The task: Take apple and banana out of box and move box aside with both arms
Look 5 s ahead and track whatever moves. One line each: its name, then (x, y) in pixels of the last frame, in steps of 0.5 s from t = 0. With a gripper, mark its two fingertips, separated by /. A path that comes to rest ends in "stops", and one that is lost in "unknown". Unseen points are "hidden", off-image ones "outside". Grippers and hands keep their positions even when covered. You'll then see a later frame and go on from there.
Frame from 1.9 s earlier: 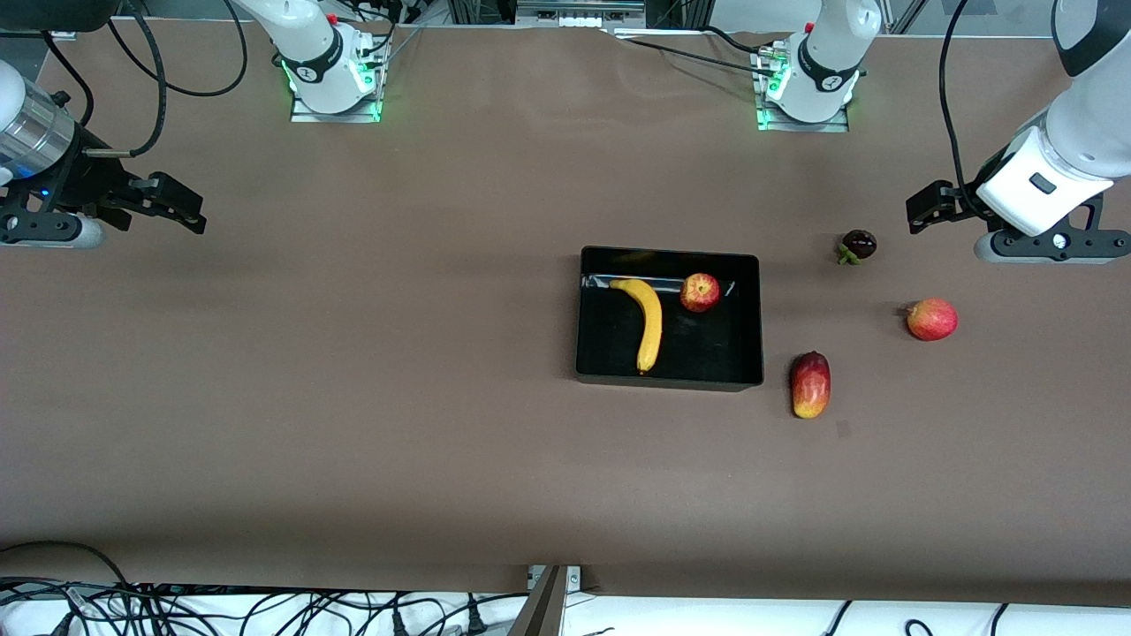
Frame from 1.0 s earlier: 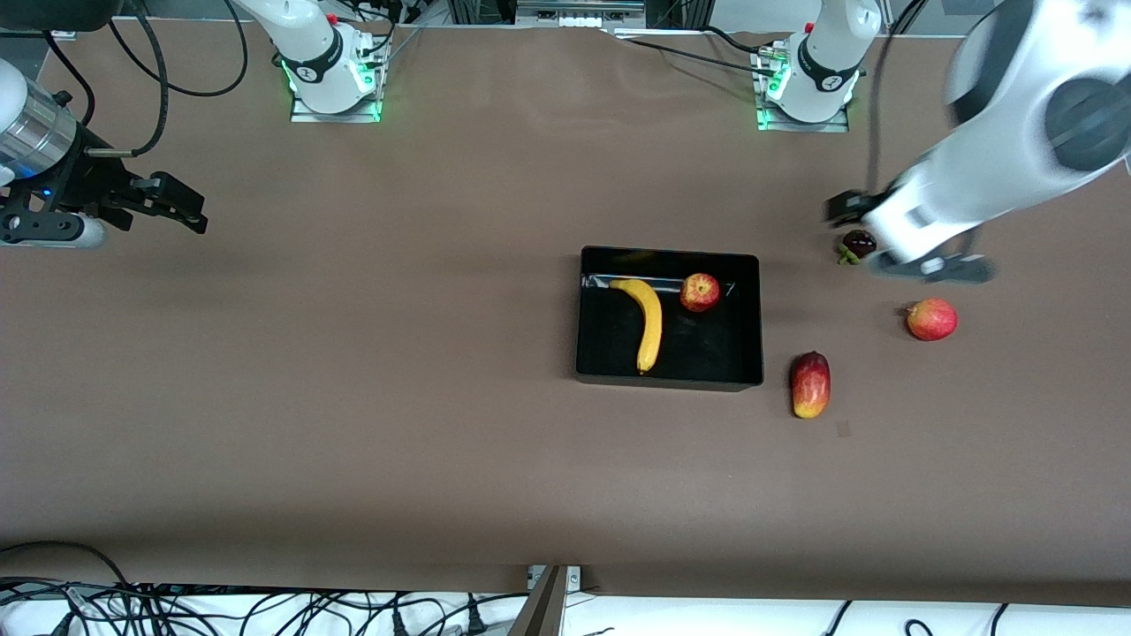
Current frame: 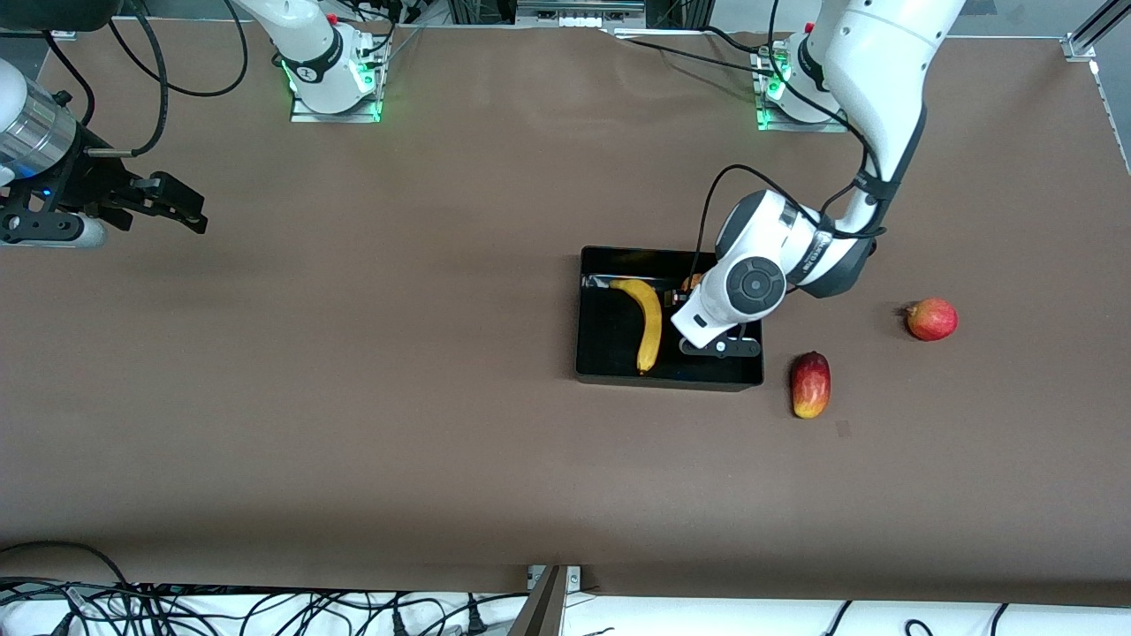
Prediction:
red-yellow apple: (700, 291) hidden (757, 281) (842, 288) (818, 291) hidden (815, 291) (815, 291) (815, 291) (815, 291) hidden
yellow banana: (647, 320) (647, 320) (647, 320) (647, 320) (647, 320) (647, 320) (647, 320) (647, 320) (636, 320) (642, 315) (705, 306)
robot's left gripper: (680, 302)/(727, 302) (687, 297)/(718, 298) (735, 284)/(773, 282) (821, 295)/(856, 300) (792, 295)/(825, 302) (791, 288)/(840, 299) (682, 289)/(733, 296) (619, 310)/(665, 312) (613, 311)/(648, 312) (631, 315)/(648, 315) (693, 306)/(713, 304)

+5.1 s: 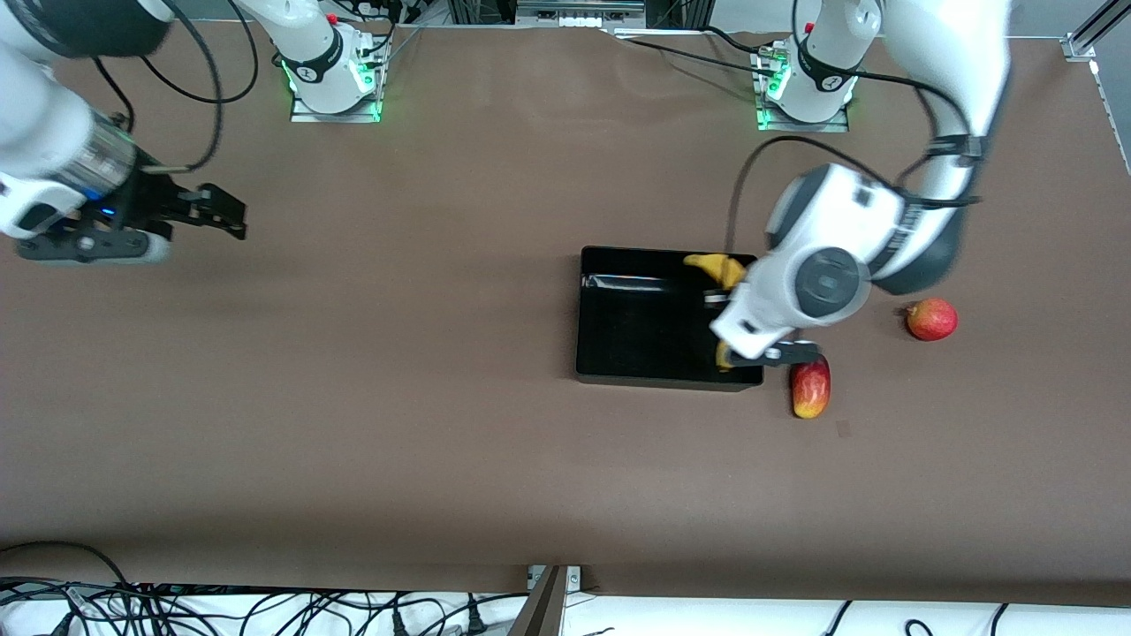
yellow banana: (728, 304) (869, 336) (860, 350) stops
black box: (670, 318) (670, 318) (670, 318) (670, 318) (670, 318) (650, 319) (570, 325) (491, 331) (405, 340) (337, 340) (323, 320)
robot's left gripper: (725, 300)/(745, 299) (865, 330)/(885, 331) (864, 352)/(882, 355) (847, 344)/(893, 354) (896, 299)/(957, 312) (938, 234)/(1013, 232) (948, 222)/(1020, 222) (945, 219)/(1016, 220) stops
robot's right gripper: (173, 235)/(241, 233) (300, 242)/(362, 232) (465, 300)/(517, 296) (528, 315)/(577, 316) (554, 312)/(599, 315) (567, 318)/(583, 319) (555, 313)/(557, 314) (434, 333)/(436, 333) (299, 356)/(302, 356) (239, 352)/(242, 352) (240, 327)/(242, 327)

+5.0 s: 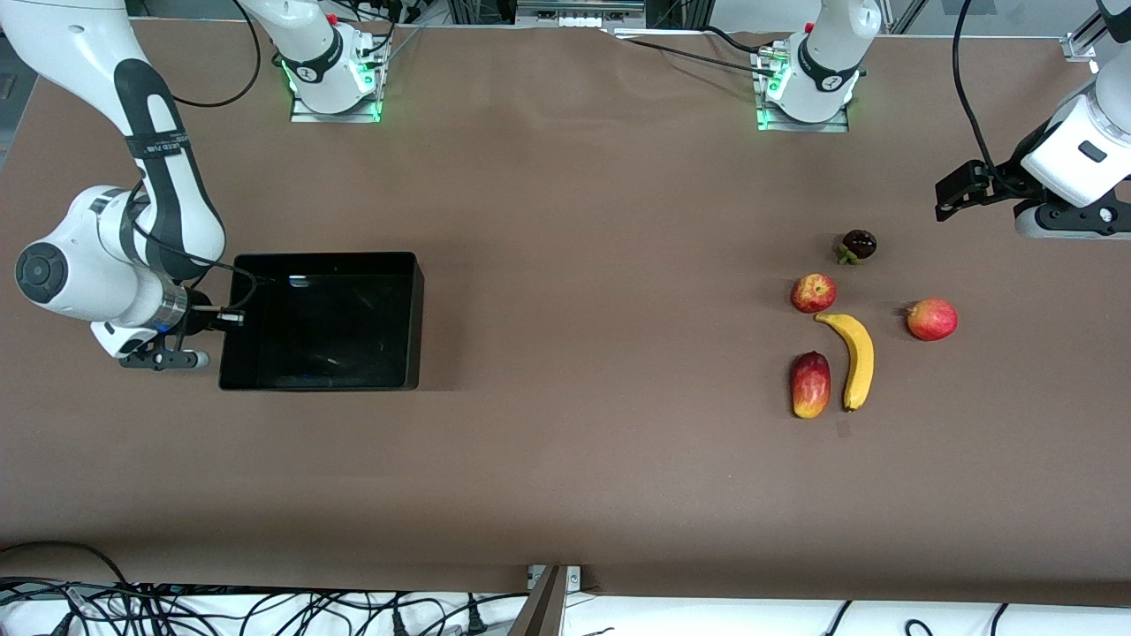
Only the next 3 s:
robot's right gripper: (240, 328)/(242, 328) (231, 325)/(248, 326) (188, 314)/(241, 308) (147, 240)/(209, 230) (131, 226)/(200, 217) (129, 228)/(199, 220) (117, 228)/(190, 219)

